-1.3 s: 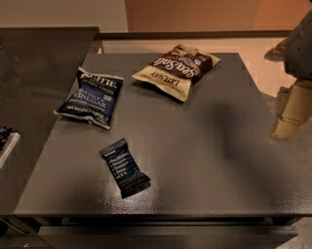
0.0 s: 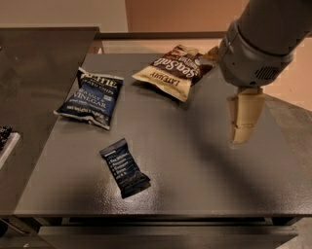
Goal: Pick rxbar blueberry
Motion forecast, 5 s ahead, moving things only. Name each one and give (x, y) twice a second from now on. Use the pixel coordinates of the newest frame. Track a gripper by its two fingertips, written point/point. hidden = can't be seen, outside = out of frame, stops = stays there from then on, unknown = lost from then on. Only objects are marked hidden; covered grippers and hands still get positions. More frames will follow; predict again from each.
robot gripper: (199, 61)/(234, 147) (165, 72)/(215, 153) (134, 85)/(201, 156) (115, 96)/(191, 152) (100, 106)/(183, 149) (90, 122)/(177, 153) (84, 136)/(174, 158) (83, 145)/(173, 160) (82, 154)/(171, 164) (95, 164)/(163, 167) (107, 168)/(150, 168)

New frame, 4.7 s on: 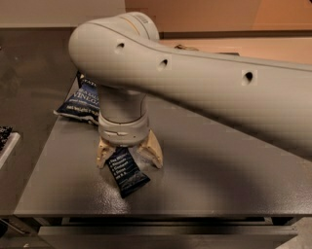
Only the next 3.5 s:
dark blue RXBAR snack bar: (125, 168) (128, 170) (126, 169) (124, 164) (120, 150) (117, 133) (123, 111) (128, 96)
robot gripper: (100, 168)/(160, 168) (108, 167)/(147, 168) (110, 166)/(138, 166) (109, 160)/(136, 161) (108, 146)/(133, 149) (108, 128)/(131, 133) (114, 106)/(137, 113) (120, 89)/(143, 98)

